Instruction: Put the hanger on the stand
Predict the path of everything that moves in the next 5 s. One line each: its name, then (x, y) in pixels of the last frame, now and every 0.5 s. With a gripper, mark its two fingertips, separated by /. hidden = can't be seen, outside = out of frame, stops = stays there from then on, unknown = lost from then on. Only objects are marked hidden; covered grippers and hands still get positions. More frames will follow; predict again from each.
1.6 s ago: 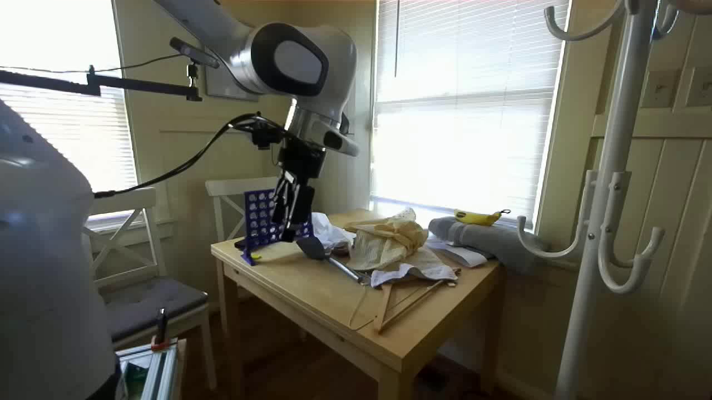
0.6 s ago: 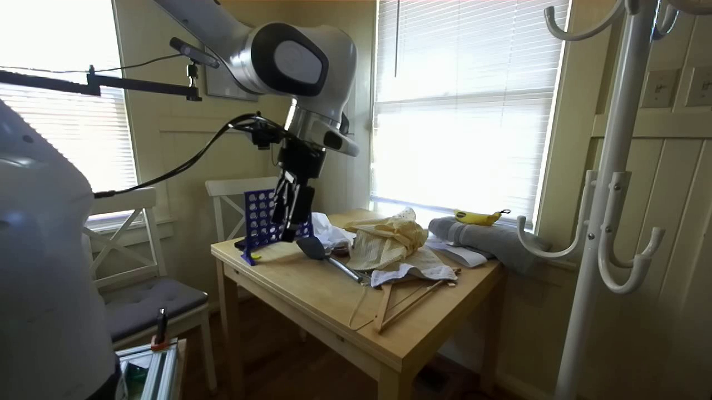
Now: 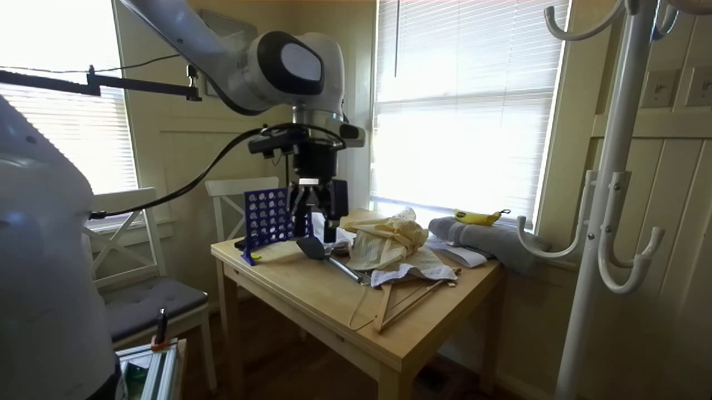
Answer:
gripper: (329, 242)/(302, 236) (355, 236)/(323, 235) (384, 222)/(349, 227) (411, 248)/(374, 251) (402, 271)/(367, 269) (406, 279)/(372, 275) (403, 287)/(370, 284) (394, 296)/(363, 292) (395, 299)/(367, 295) (388, 300)/(376, 298) (388, 301)/(381, 300)

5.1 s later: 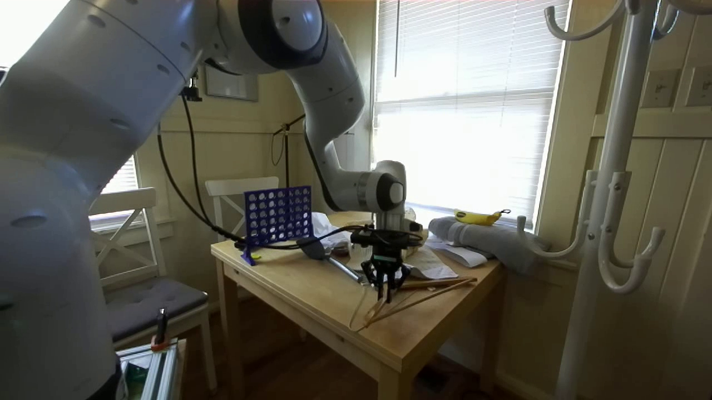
wooden hanger: (411, 292) (420, 296) (422, 295) (423, 292) (422, 289) (420, 285) (419, 284) (430, 277) (471, 220) (501, 176) (512, 131)
white cord with clips: (384, 304) (397, 317) (408, 324) stops
gripper: (389, 302)/(382, 300) (384, 299)/(377, 299) (382, 297)/(376, 297) (387, 297)/(381, 297) (389, 295)/(383, 295) (379, 290)/(374, 289) (366, 288)/(364, 287) (369, 292)/(368, 290) (405, 260)/(403, 258) (428, 226)/(425, 225) (456, 198)/(453, 198)

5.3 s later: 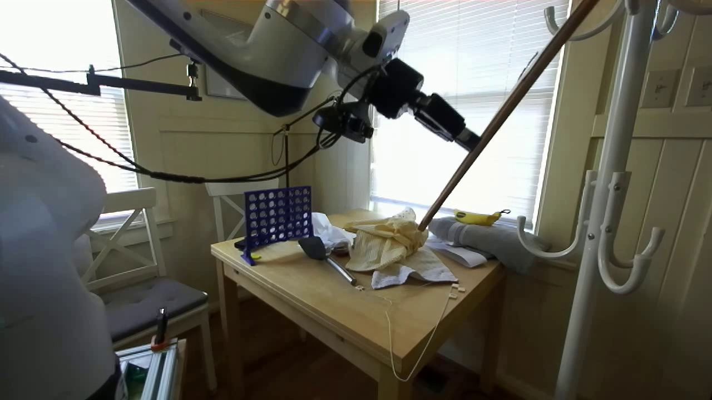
wooden hanger: (521, 89) (529, 64) (537, 39) (547, 16) (568, 24) (584, 32) (592, 39) (600, 45) (612, 47) (616, 64) (614, 87)
gripper: (482, 147)/(480, 149) (507, 89)/(503, 92) (544, 44)/(539, 44) (536, 27)/(530, 25) (527, 64)/(521, 58) (524, 74)/(519, 68) (523, 81)/(519, 73) (520, 82)/(517, 74) (525, 78)/(522, 69) (529, 85)/(527, 75) (527, 111)/(525, 97)

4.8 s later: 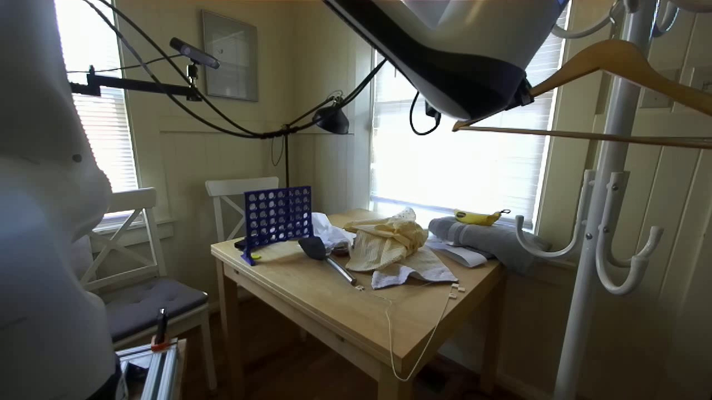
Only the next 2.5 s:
wooden hanger: (613, 84) (616, 90) (624, 95) (633, 98) stops
gripper: (525, 104)/(524, 95) (549, 140)/(543, 115) (547, 180)/(532, 146) (522, 184)/(506, 153) (464, 224)/(448, 195) unknown

